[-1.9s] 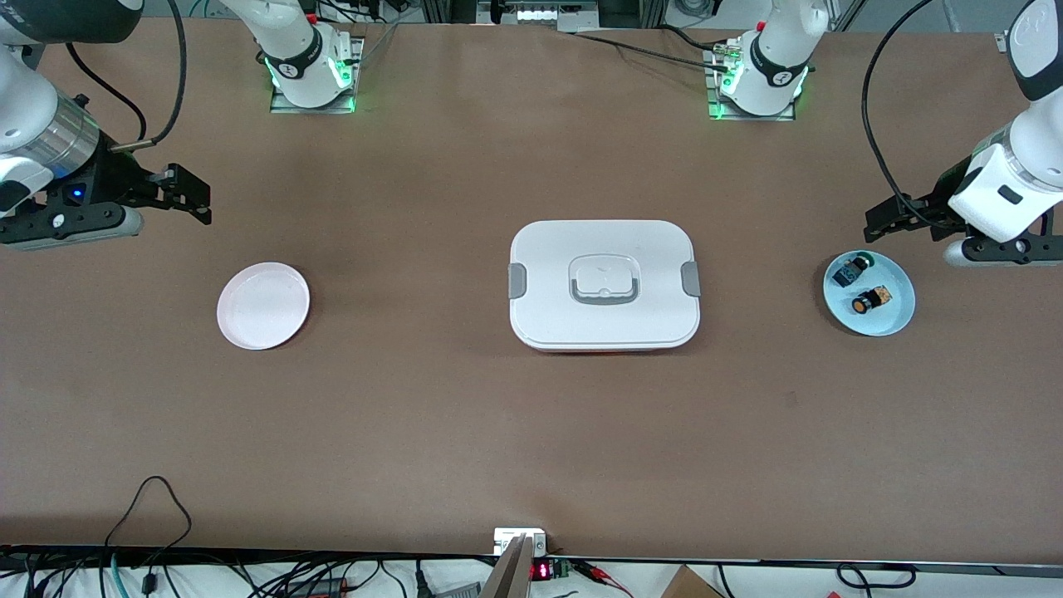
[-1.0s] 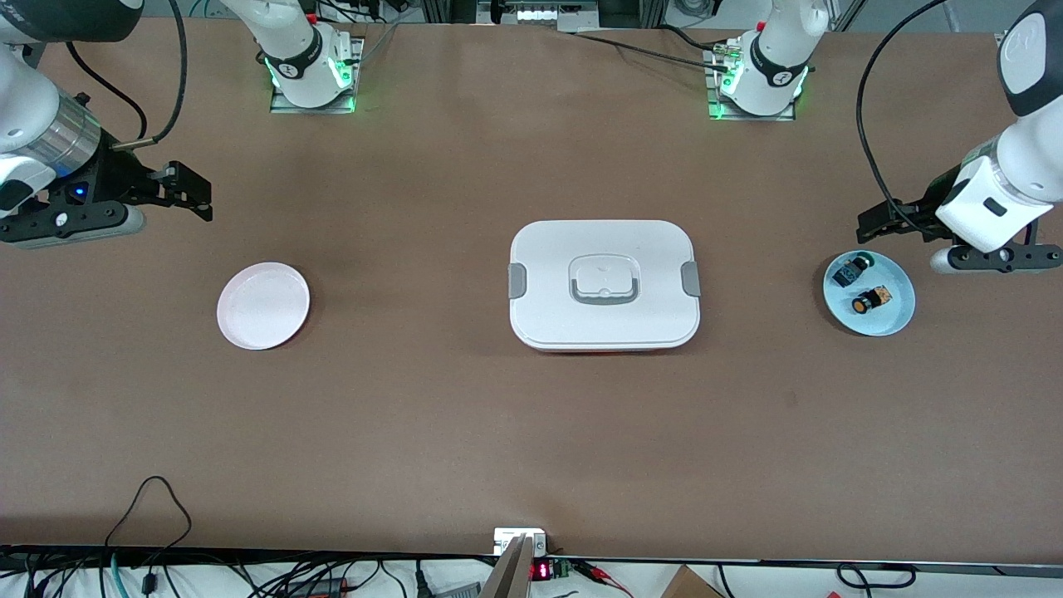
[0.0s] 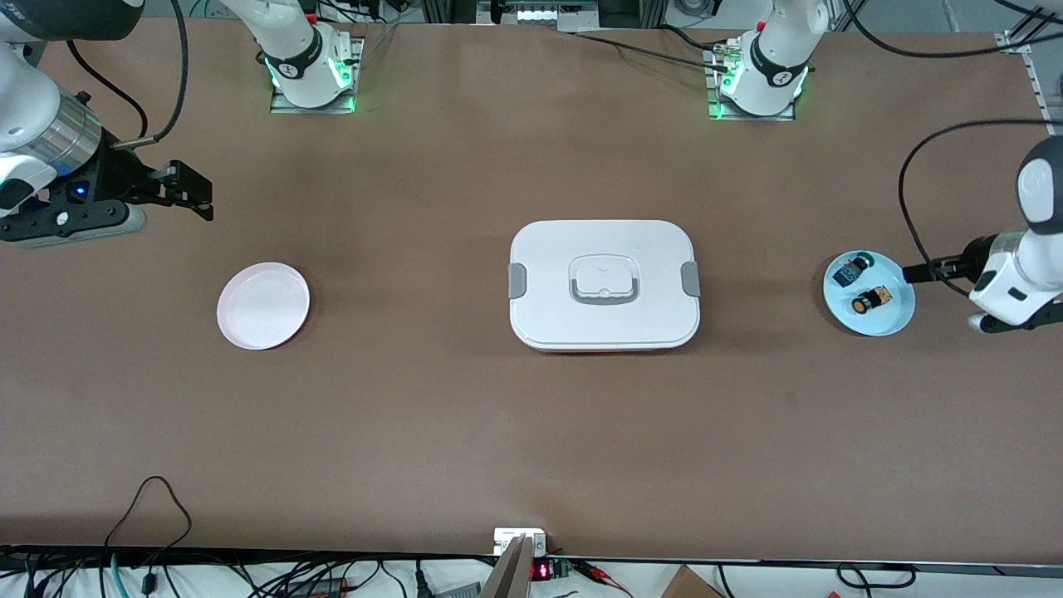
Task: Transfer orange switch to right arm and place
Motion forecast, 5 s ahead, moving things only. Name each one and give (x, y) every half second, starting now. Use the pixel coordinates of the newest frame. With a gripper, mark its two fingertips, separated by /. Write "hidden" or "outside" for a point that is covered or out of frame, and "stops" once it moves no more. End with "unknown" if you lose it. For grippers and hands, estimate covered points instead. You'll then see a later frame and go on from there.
robot's left gripper: (905, 273)/(958, 263) (879, 299)/(925, 290) (861, 304)/(902, 294) (853, 306)/(890, 294) (855, 307)/(891, 295) (854, 309)/(889, 298) (855, 314)/(889, 304) (875, 324)/(911, 311) (872, 310)/(913, 320) (875, 298)/(906, 333) (880, 288)/(900, 327)

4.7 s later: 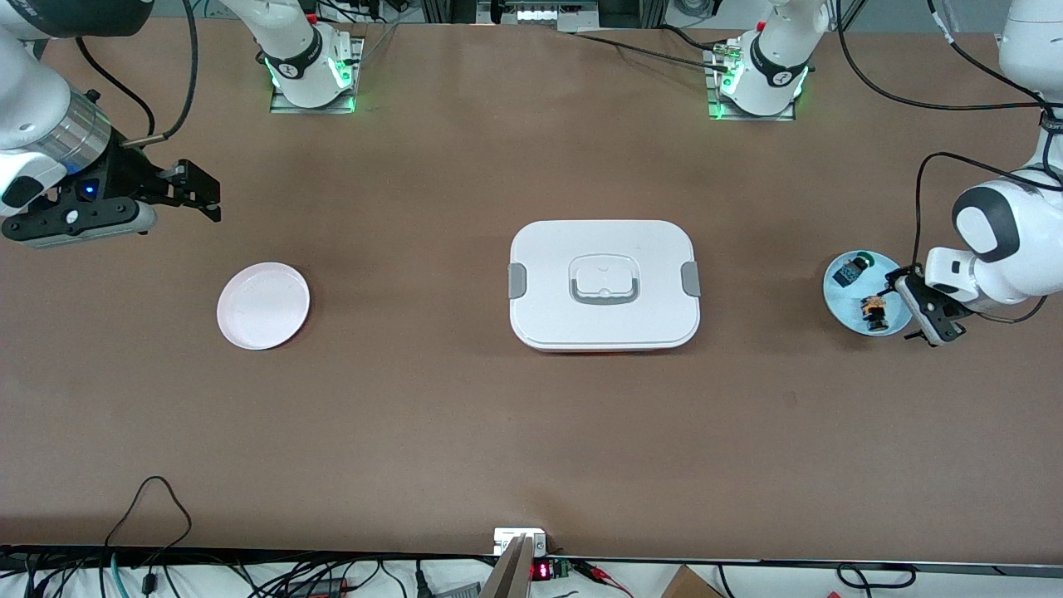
orange and black switch: (874, 311) (871, 311) (869, 309) (869, 308) (868, 307) (867, 307) (866, 306) (874, 302) (836, 298) (761, 281) (680, 261)
robot's left gripper: (881, 295)/(906, 334) (871, 284)/(888, 324) (869, 287)/(884, 327) (869, 291)/(878, 333) (870, 293)/(875, 334) (867, 290)/(871, 331) (864, 290)/(868, 327) (866, 290)/(868, 322) (838, 282)/(838, 317) (767, 257)/(760, 295) (683, 235)/(673, 276)

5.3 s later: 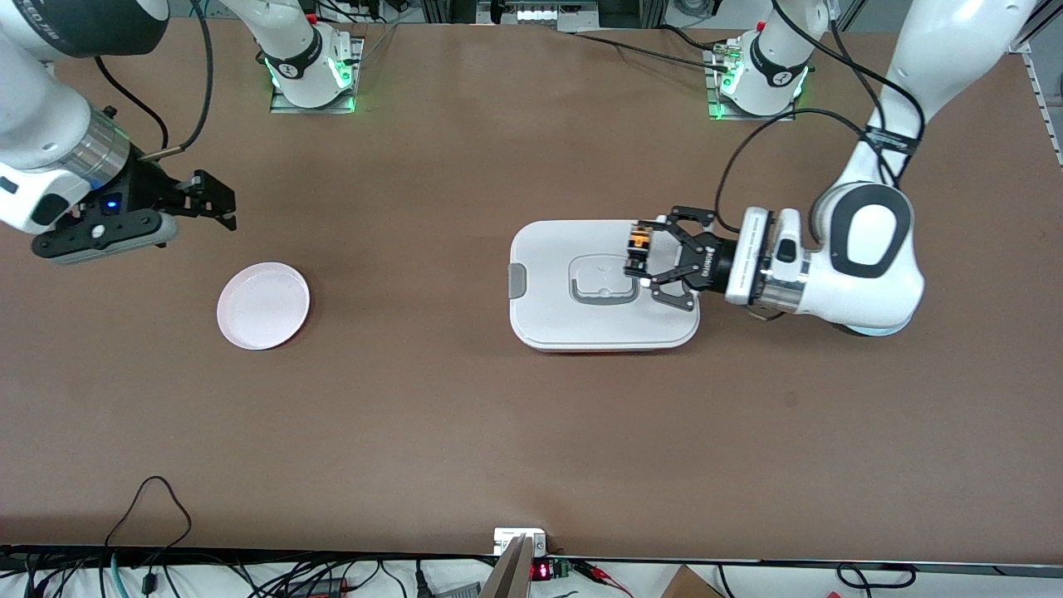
orange and black switch: (638, 251) (591, 245) (544, 239) stops
robot's left gripper: (638, 227)/(627, 270) (568, 223)/(561, 269) (539, 212)/(534, 260) (538, 215)/(534, 263) stops
robot's right gripper: (165, 242)/(230, 227) (272, 230)/(319, 199) (377, 222)/(399, 197) (437, 248)/(436, 235) (501, 251)/(502, 237) (523, 238)/(523, 225) (536, 228)/(537, 215) (544, 227)/(547, 217) (552, 225)/(553, 218) stops

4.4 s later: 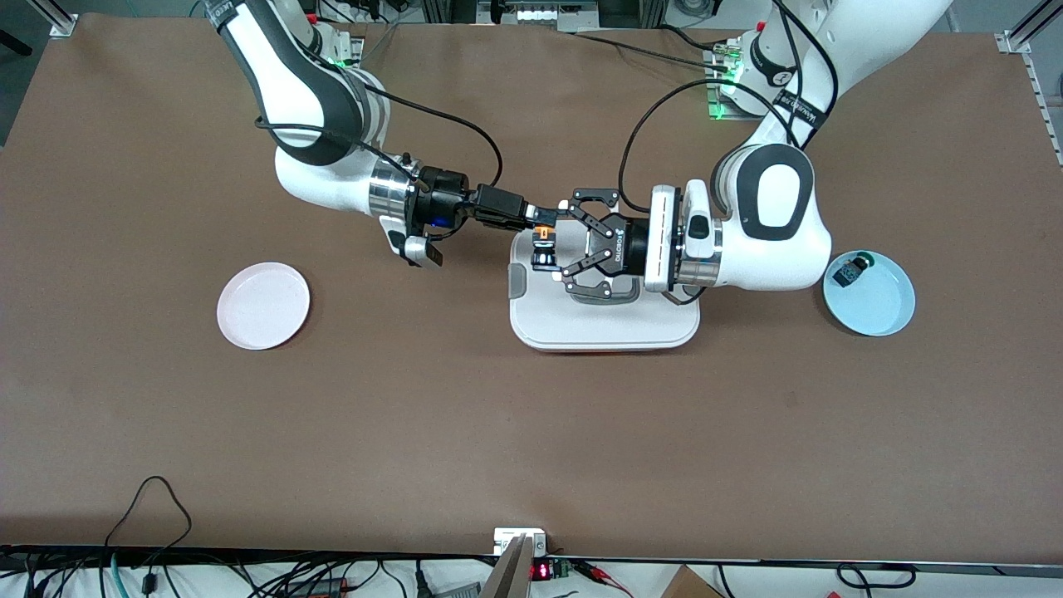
orange and black switch: (543, 244) (541, 244) (535, 247) (501, 270) (452, 277) (362, 288) (294, 297) (264, 304) (269, 307) stops
robot's left gripper: (538, 216)/(534, 265) (538, 216)/(535, 266) (545, 208)/(541, 273) (588, 208)/(580, 272) (652, 236)/(653, 293) (716, 238)/(733, 288) (789, 230)/(821, 274) (842, 235)/(894, 268) (855, 233)/(919, 254) (862, 230)/(930, 239) (848, 218)/(913, 223)
robot's right gripper: (554, 224)/(555, 219) (554, 225)/(556, 219) (552, 228)/(552, 222) (511, 253)/(514, 248) (452, 262)/(463, 254) (344, 271)/(362, 262) (259, 290)/(280, 282) (250, 294)/(270, 288) (258, 297)/(276, 292) (240, 311)/(275, 302) (173, 284)/(228, 269)

